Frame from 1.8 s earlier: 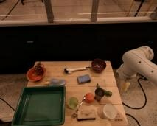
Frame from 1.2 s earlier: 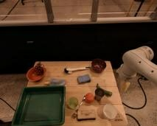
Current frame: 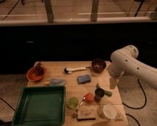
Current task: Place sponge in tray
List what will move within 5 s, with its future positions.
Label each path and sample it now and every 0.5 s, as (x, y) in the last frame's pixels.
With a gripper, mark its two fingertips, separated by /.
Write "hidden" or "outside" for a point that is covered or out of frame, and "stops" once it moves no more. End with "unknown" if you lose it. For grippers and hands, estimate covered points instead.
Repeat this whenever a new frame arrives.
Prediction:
robot's right gripper: (111, 87)/(107, 71) (105, 86)/(101, 69) (100, 84)/(96, 68) (97, 84)/(92, 68) (95, 83)/(90, 68) (92, 83)/(87, 68) (90, 82)/(85, 68) (90, 83)/(84, 69) (89, 83)/(83, 69) (89, 84)/(83, 70) (88, 84)/(82, 72)

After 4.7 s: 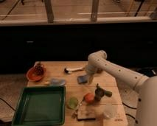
robot's right gripper: (88, 84)/(82, 71) (88, 84)/(83, 72) (87, 85)/(82, 73) (87, 85)/(83, 73) (87, 85)/(83, 73) (87, 85)/(84, 73) stops

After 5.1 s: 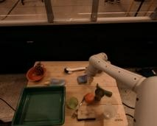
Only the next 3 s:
robot's right gripper: (88, 85)/(85, 73) (88, 85)/(85, 74) (88, 86)/(84, 72) (87, 86)/(83, 73) (86, 84)/(84, 77) (85, 81)/(85, 80) (85, 81)/(85, 80)

